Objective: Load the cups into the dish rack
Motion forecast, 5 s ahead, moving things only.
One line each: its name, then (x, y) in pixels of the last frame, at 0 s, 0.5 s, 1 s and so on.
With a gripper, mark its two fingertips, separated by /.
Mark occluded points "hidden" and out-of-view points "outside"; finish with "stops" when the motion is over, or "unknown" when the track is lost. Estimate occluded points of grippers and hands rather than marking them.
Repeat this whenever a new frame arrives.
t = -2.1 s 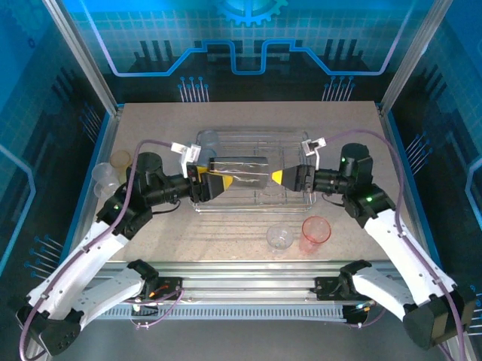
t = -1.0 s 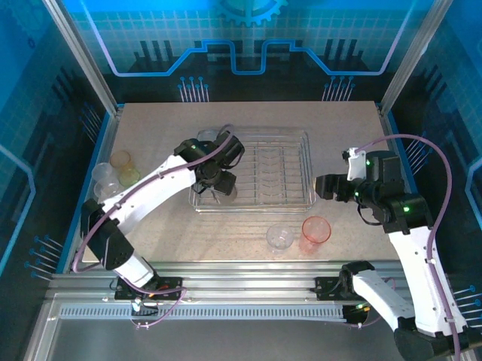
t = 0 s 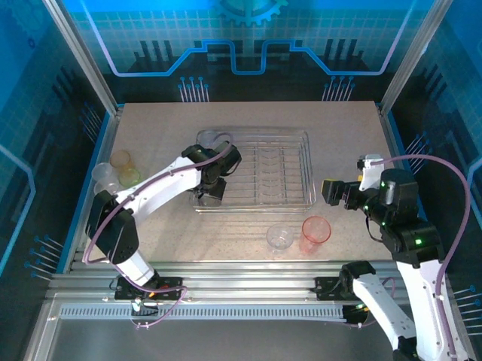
robot's left gripper: (195, 188)/(213, 193) (193, 188)/(211, 192) (194, 188)/(212, 192) (193, 191)/(217, 196) (189, 183)/(218, 189) (178, 171)/(208, 174) (185, 169)/(215, 174) stops
robot's right gripper: (327, 180)/(358, 178) (340, 180)/(372, 180) (343, 179)/(376, 180) (343, 179)/(375, 181) (339, 181)/(370, 183) (323, 196)/(348, 201) (318, 218)/(340, 221) (322, 227)/(338, 227) (321, 229)/(333, 228) (322, 230)/(330, 230) (326, 229)/(327, 229)

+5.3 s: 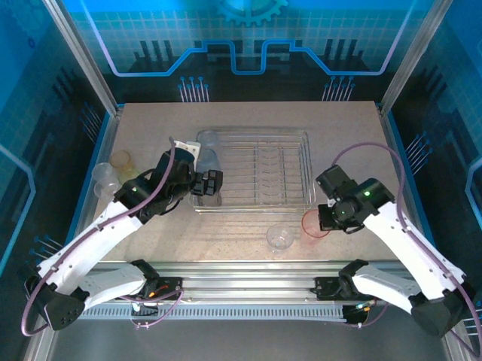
translucent red cup: (315, 229) (301, 209) (284, 174) (276, 154) (273, 148) (269, 147) (268, 147) (267, 149) (265, 152) (246, 145) (242, 144)
robot's left gripper: (188, 169)/(217, 175) (205, 161)/(230, 170) (229, 158)/(245, 172) (240, 156)/(253, 169) (241, 149)/(251, 157) (250, 153)/(256, 157) (250, 152)/(254, 155) (245, 154)/(250, 159) (244, 155)/(249, 159) (222, 148)/(239, 148) (226, 140)/(245, 143)
robot's right gripper: (329, 222)/(330, 222) (329, 205)/(330, 205) (304, 171)/(305, 171) (300, 149)/(300, 149) (298, 147)/(298, 147) (291, 147)/(291, 147) (286, 146)/(286, 146) (283, 150)/(283, 150) (281, 150)/(282, 152) (310, 165)/(330, 167) (325, 184)/(352, 182)

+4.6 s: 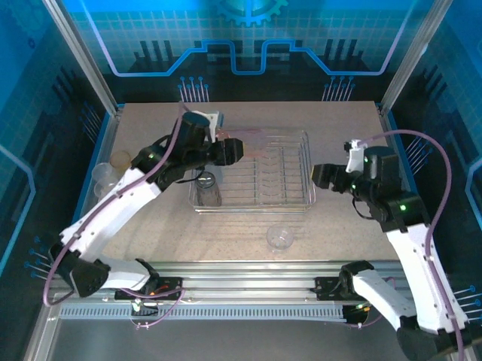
robot's left gripper: (222, 147)/(240, 147) (226, 142)/(245, 145) (223, 143)/(241, 147) (225, 143)/(242, 148) (225, 143)/(241, 149) (224, 141)/(246, 150) (226, 138)/(249, 148) (227, 136)/(252, 147) (207, 144)/(234, 154) (197, 167)/(224, 174) (193, 173)/(219, 182)
robot's right gripper: (316, 169)/(338, 170) (326, 184)/(353, 182) (324, 192)/(353, 189) (321, 200)/(349, 196) (321, 196)/(348, 194) (321, 193)/(348, 193) (322, 193)/(348, 195) (323, 194)/(348, 196) (319, 206)/(337, 210) (308, 227)/(325, 229) (295, 234)/(311, 234)

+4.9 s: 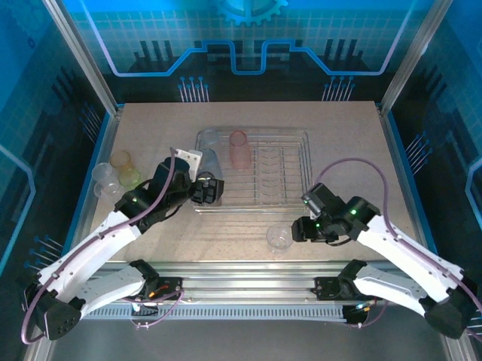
short clear cup: (279, 238) (279, 238) (279, 238) (280, 234) (281, 226) (282, 218) (288, 175) (273, 166) (261, 169) (260, 167) (250, 164)
robot's left gripper: (193, 174)/(219, 182) (193, 175)/(220, 183) (194, 175)/(221, 184) (195, 175)/(221, 184) (198, 174)/(224, 182) (206, 171)/(229, 178) (234, 162)/(247, 175) (246, 161)/(255, 173) (250, 161)/(256, 173) (253, 163)/(257, 170) (238, 160)/(250, 164)
robot's right gripper: (297, 234)/(313, 234) (289, 231)/(304, 230) (286, 232)/(299, 230) (289, 232)/(296, 231) (295, 232)/(296, 232) (295, 211)/(296, 210) (301, 170)/(302, 170) (285, 166)/(285, 166) (274, 169)/(274, 169) (270, 167)/(271, 168) (300, 162)/(307, 166)

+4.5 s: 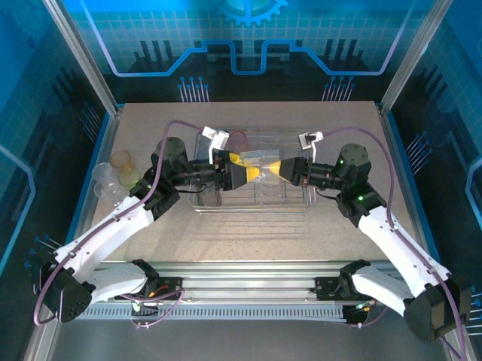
short clear cup: (260, 167) (250, 164) (240, 161) (238, 166) (239, 173) stops
robot's left gripper: (253, 163)/(257, 170) (239, 161)/(250, 165) (222, 150)/(241, 154) (226, 160)/(244, 167) (230, 168)/(246, 176) (228, 169)/(244, 176) (227, 166)/(246, 174) (226, 165)/(248, 175) (223, 157)/(246, 168) (126, 147)/(155, 144) (87, 195)/(108, 178)
robot's right gripper: (270, 167)/(271, 167) (298, 162)/(306, 166) (332, 168)/(340, 175) (332, 176)/(343, 182) (331, 183)/(343, 188) (332, 186)/(344, 191) (332, 189)/(345, 194) (331, 192)/(345, 196) (333, 192)/(346, 197) (334, 192)/(348, 196) (331, 195)/(345, 198)

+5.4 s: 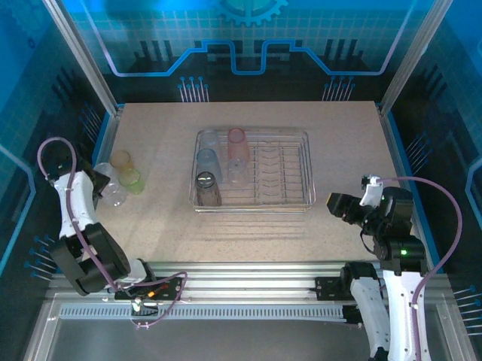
short clear cup: (111, 192) (111, 192) (111, 192) (111, 192) (112, 190) (115, 173) (119, 145) (166, 132) (224, 122) (250, 120) (255, 122)
robot's left gripper: (84, 207)/(98, 187) (97, 207)/(107, 191) (102, 205)/(109, 193) (103, 202)/(108, 195) (106, 200)/(107, 199) (96, 194)/(97, 192) (100, 157)/(100, 155) (191, 134)/(191, 132) (237, 126)/(237, 125) (249, 132)/(250, 131) (251, 131)/(251, 130)
robot's right gripper: (331, 195)/(345, 198) (331, 195)/(345, 198) (331, 195)/(345, 199) (330, 196)/(344, 200) (331, 198)/(345, 202) (330, 198)/(344, 202) (330, 186)/(343, 189) (331, 154)/(347, 158) (290, 140)/(298, 143) (275, 119)/(281, 124) (261, 121)/(266, 126)

